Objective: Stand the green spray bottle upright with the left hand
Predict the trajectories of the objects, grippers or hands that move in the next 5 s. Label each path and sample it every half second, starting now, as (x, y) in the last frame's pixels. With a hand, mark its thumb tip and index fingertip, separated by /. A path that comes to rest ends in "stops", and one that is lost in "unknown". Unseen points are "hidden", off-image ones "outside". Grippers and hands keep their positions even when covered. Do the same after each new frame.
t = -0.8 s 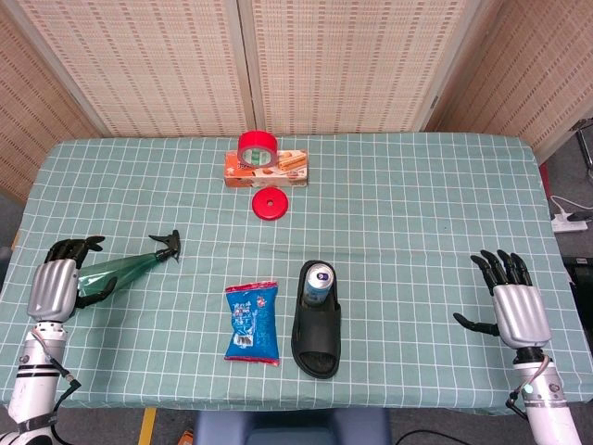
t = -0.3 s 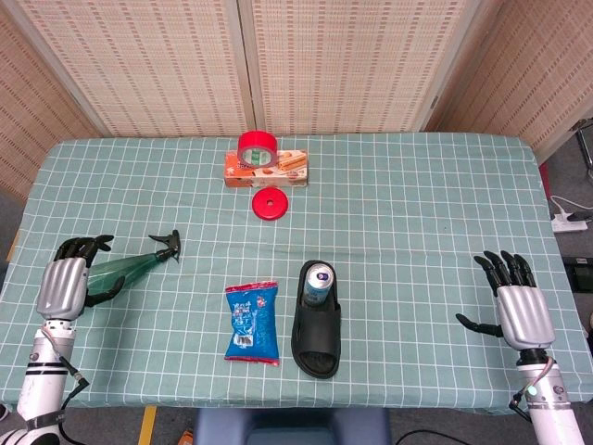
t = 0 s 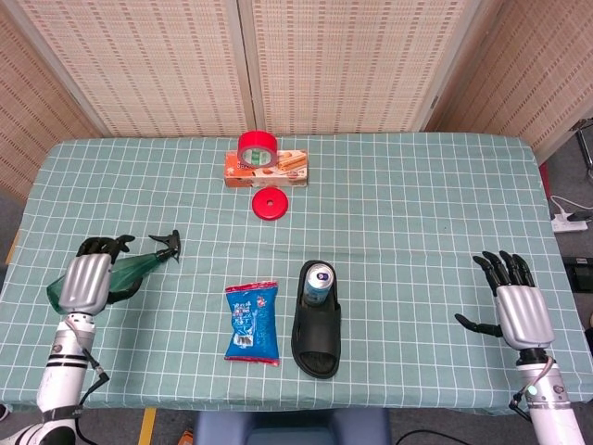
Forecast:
green spray bottle: (107, 277) (107, 277) (107, 277) (107, 277) (107, 277) (111, 276) (122, 263) (169, 221) (190, 197) (192, 186) (192, 186)
left robot hand: (142, 278)/(134, 237) (185, 273)/(180, 233) (178, 262)/(164, 224) (162, 269)/(145, 230) (157, 271)/(142, 237) (155, 267)/(143, 237) (163, 247)/(151, 225) (190, 208)/(179, 194) (194, 184)/(186, 173) (185, 172)/(177, 161) (182, 173)/(175, 161)

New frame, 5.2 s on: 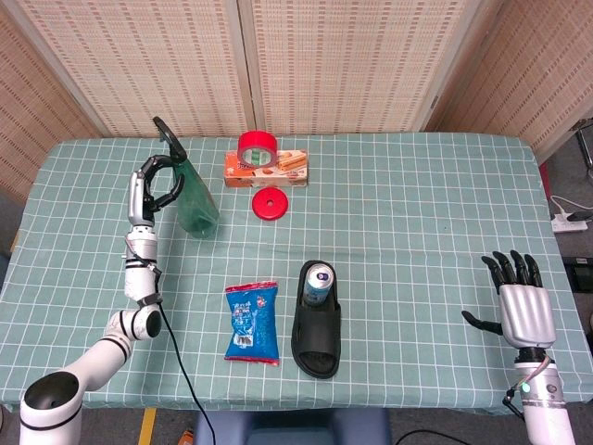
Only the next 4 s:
green spray bottle: (192, 188) (193, 198) (187, 202) (179, 203) (173, 202) (165, 210) stops
left robot hand: (182, 175)/(176, 163) (183, 184)/(177, 172) (175, 189)/(169, 173) (171, 196)/(159, 173) (169, 204)/(150, 168) (167, 210)/(145, 165) (162, 215)/(139, 166) (132, 223)/(107, 170) (108, 232)/(100, 187)
right robot hand: (462, 311)/(482, 257) (463, 312)/(482, 258) (460, 312)/(479, 258) (458, 312)/(476, 258) (456, 311)/(473, 258) (454, 312)/(470, 258) (451, 311)/(467, 257) (447, 311)/(462, 256) (445, 312)/(459, 257)

